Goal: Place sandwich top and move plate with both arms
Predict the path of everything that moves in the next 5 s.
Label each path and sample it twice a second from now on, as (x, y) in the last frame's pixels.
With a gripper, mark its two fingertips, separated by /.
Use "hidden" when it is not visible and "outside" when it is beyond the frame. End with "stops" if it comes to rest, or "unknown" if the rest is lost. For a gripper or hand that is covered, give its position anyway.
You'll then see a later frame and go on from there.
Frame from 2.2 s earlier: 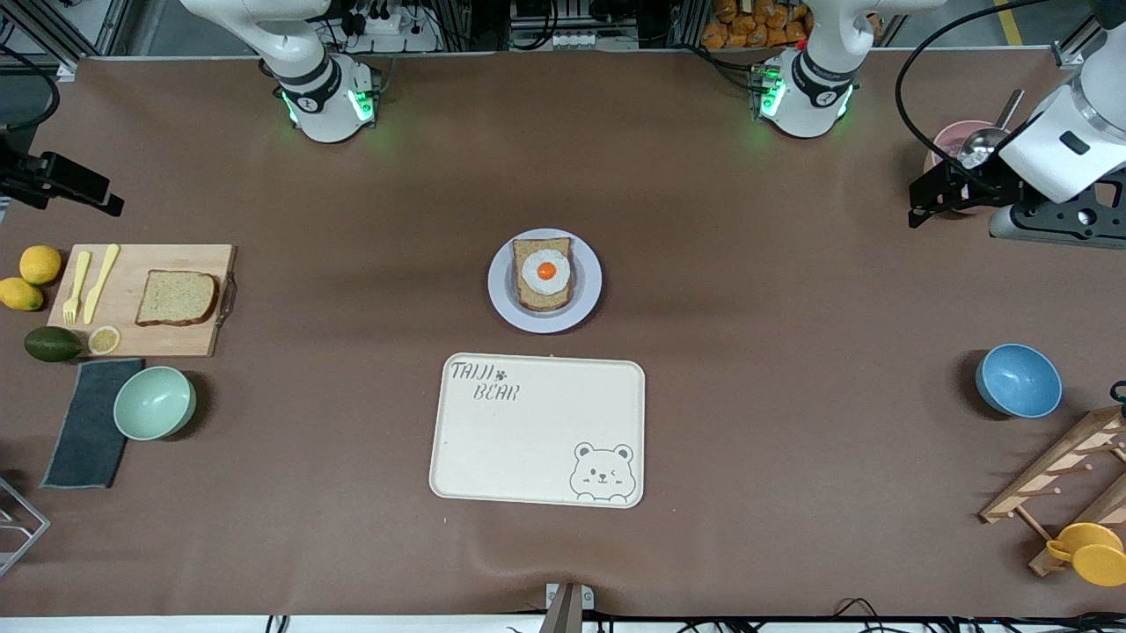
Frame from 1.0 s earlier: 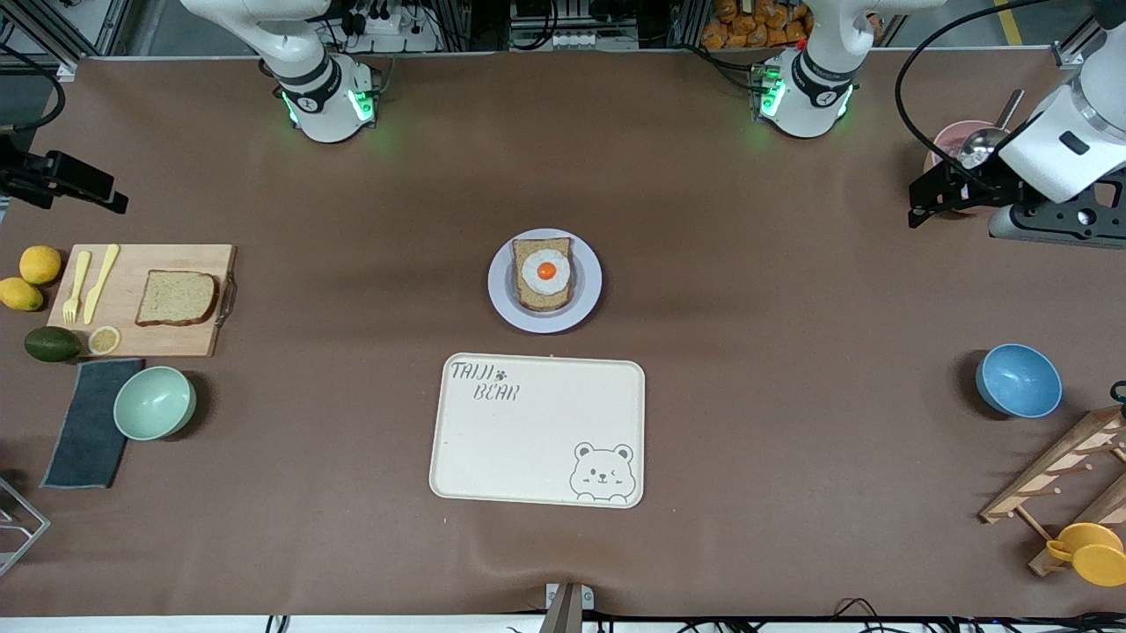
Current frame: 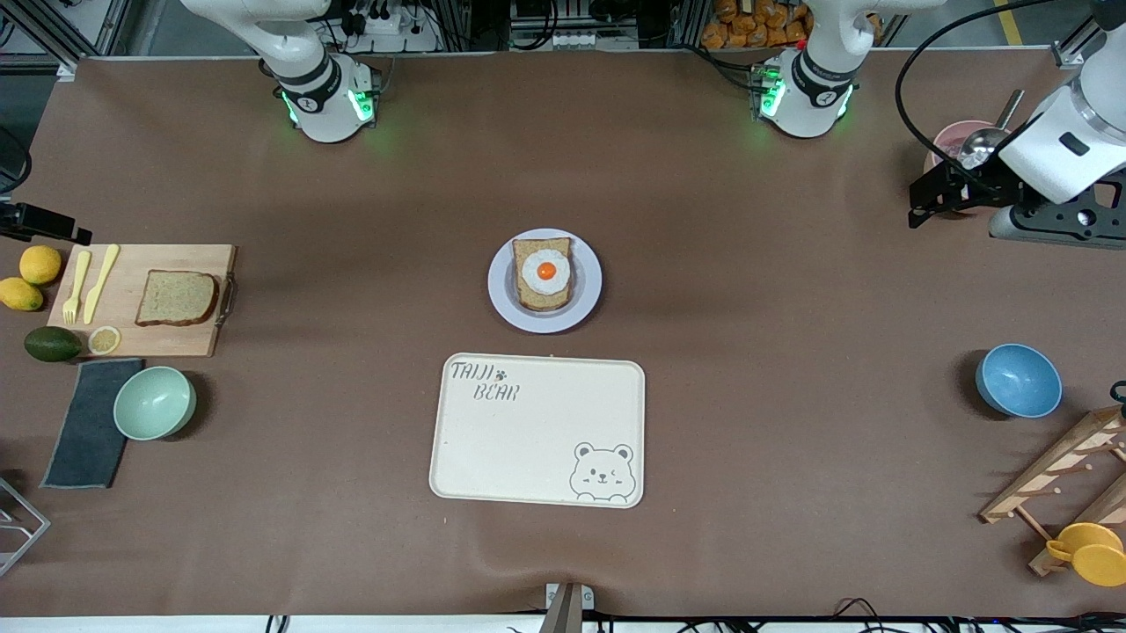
plain bread slice: (178, 297) (178, 297) (178, 297) (178, 297) (178, 297) (178, 297) (180, 297) (198, 301) (261, 304) (339, 304) (427, 292)
robot's left gripper: (913, 223)/(986, 230) (913, 223)/(986, 231) (899, 231)/(969, 238) (853, 247)/(910, 254) (807, 266)/(854, 269) (788, 293)/(830, 294) (785, 345)/(827, 344) (786, 353)/(828, 352) (781, 321)/(823, 322) (782, 299)/(824, 302) (758, 296)/(798, 300)
robot's right gripper: (32, 235)/(87, 239) (53, 252)/(101, 252) (77, 277)/(120, 273) (102, 300)/(139, 293) (119, 313)/(152, 305) (140, 314)/(152, 311) (144, 314)/(147, 313) (162, 318)/(164, 317) (204, 323)/(206, 322) (303, 320)/(305, 320) (408, 309)/(411, 309)

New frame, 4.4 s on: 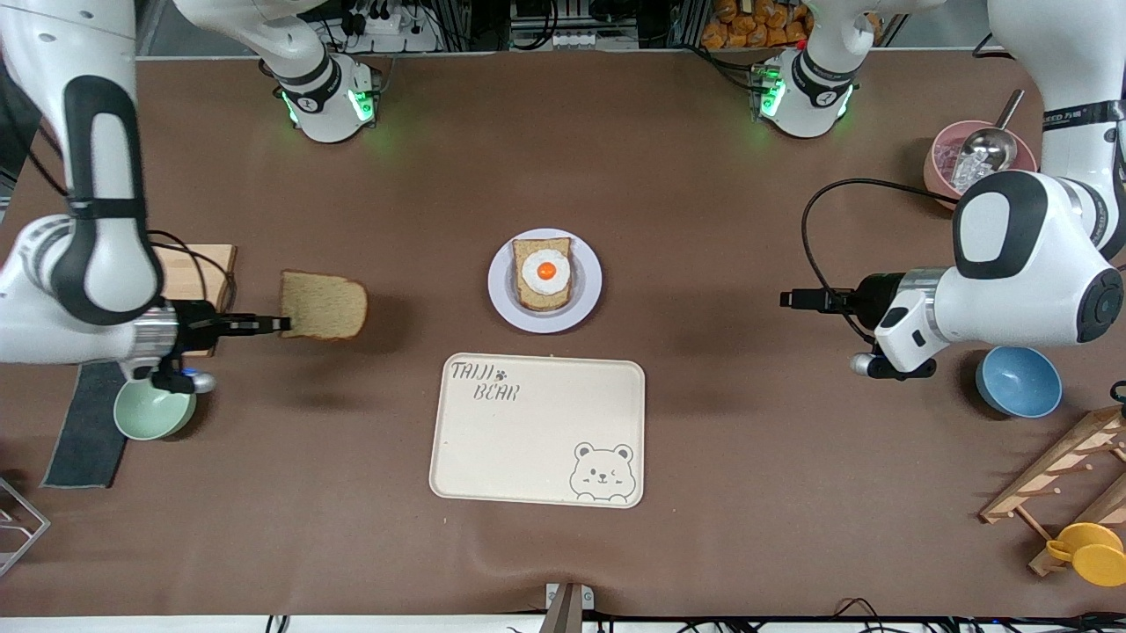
plain bread slice: (324, 306) (412, 294) (500, 282) (535, 272) stops
robot's left gripper: (782, 300)/(824, 303) (764, 296)/(805, 300) (736, 319)/(777, 323) (688, 317)/(726, 321) (658, 304)/(693, 310) (624, 294)/(656, 298) (609, 283)/(638, 288) (595, 275)/(623, 282) (586, 276)/(612, 282) (582, 280)/(606, 285) (579, 283)/(602, 287)
robot's right gripper: (284, 323)/(286, 323) (396, 309)/(399, 309) (467, 301)/(470, 301) (504, 285)/(507, 285) (505, 288)/(516, 288) (466, 308)/(507, 312) (372, 309)/(416, 321) (266, 293)/(309, 309) (194, 285)/(239, 301) (133, 251)/(189, 260) (83, 233)/(146, 242)

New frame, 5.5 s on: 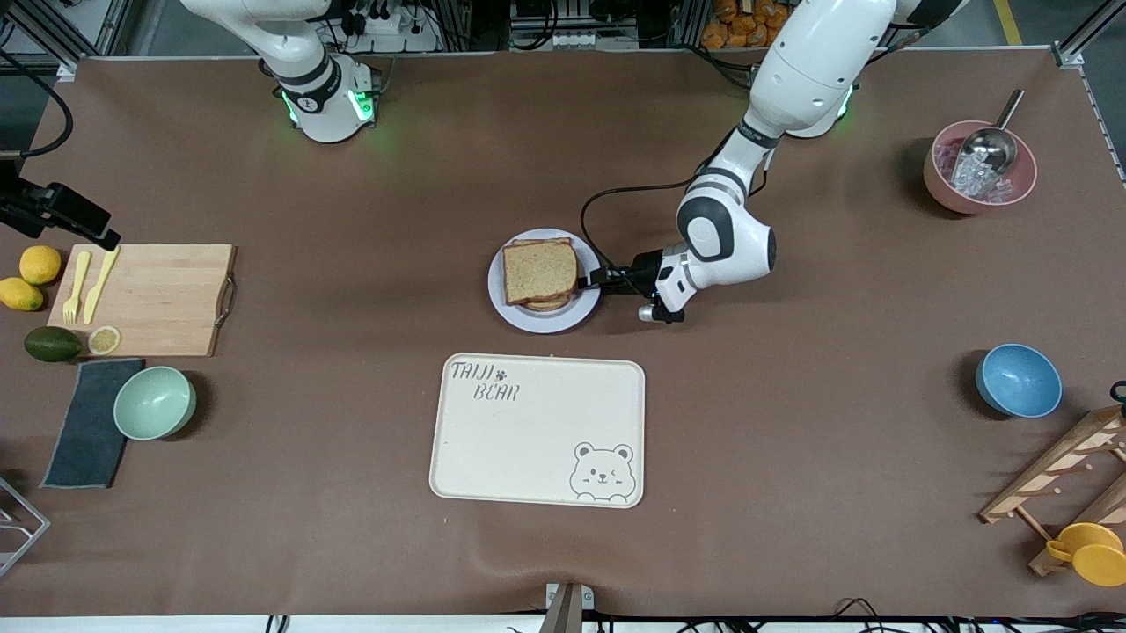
plain bread slice: (540, 273) (545, 294) (549, 311) (551, 320) (552, 336) (554, 368) (555, 398) (556, 427) (556, 442) stops
round lavender plate: (544, 281) (544, 281) (545, 286) (545, 293) (545, 310) (544, 341) (544, 371) (544, 401) (544, 414) stops
bread slice with fried egg: (544, 274) (542, 276) (543, 281) (543, 288) (541, 304) (540, 334) (539, 364) (539, 394) (539, 407) stops
robot's left gripper: (577, 285)/(588, 286) (578, 284)/(581, 285) (580, 288)/(583, 289) (580, 293)/(583, 294) (581, 306)/(584, 307) (584, 338)/(587, 339) (580, 380)/(582, 380) (580, 397)/(582, 397) (579, 405)/(582, 405) (582, 407)/(585, 407) (580, 413)/(598, 409)

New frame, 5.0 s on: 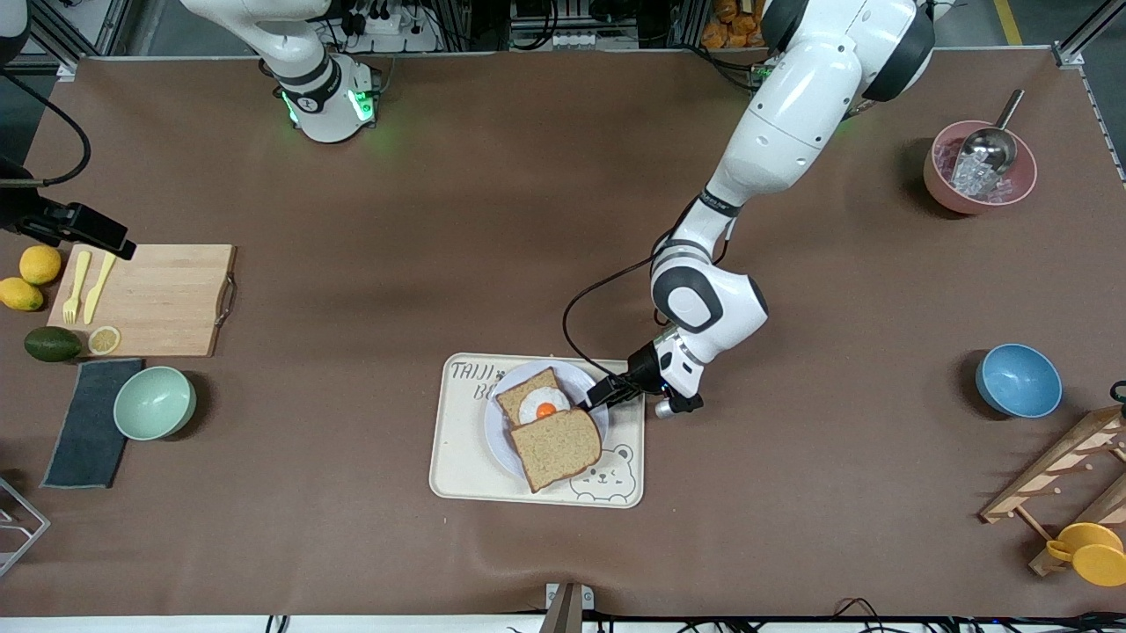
robot's left gripper: (580, 412)/(597, 409) (590, 425)/(615, 420) (593, 426)/(619, 420) (590, 412)/(620, 406) (599, 390)/(631, 386) (636, 387)/(670, 384) (715, 415)/(754, 417) (775, 413)/(817, 424) (800, 357)/(845, 372) (826, 287)/(876, 300) (905, 255)/(968, 257)

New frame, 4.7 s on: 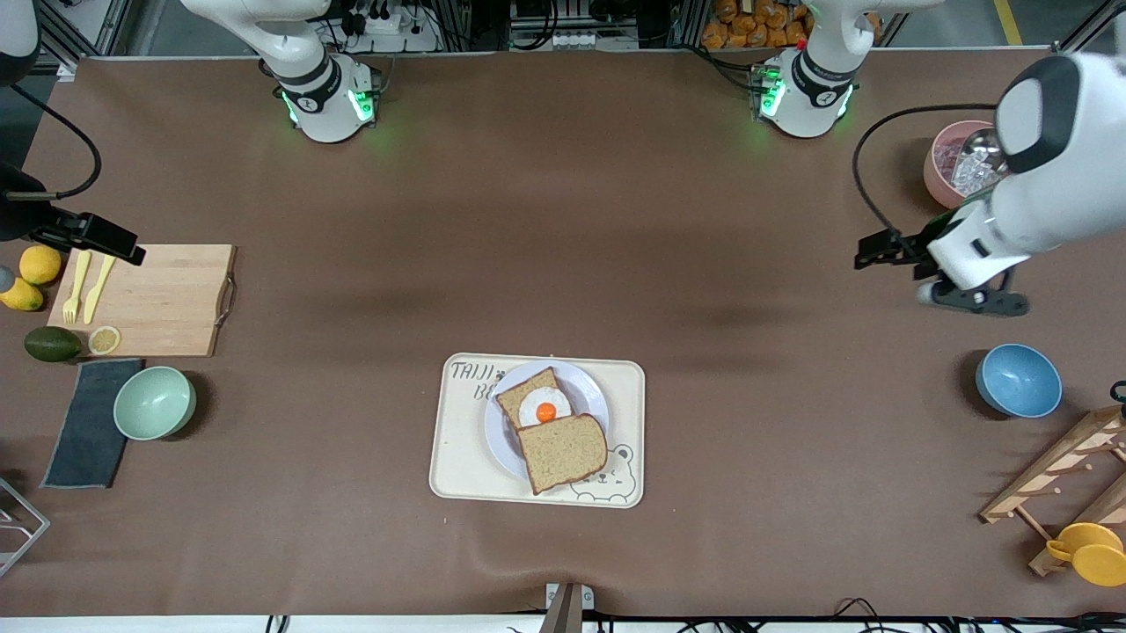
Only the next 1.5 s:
robot's left gripper: (857, 265)/(911, 274) (928, 257)/(994, 257) (945, 256)/(1015, 261) (942, 263)/(1012, 269)

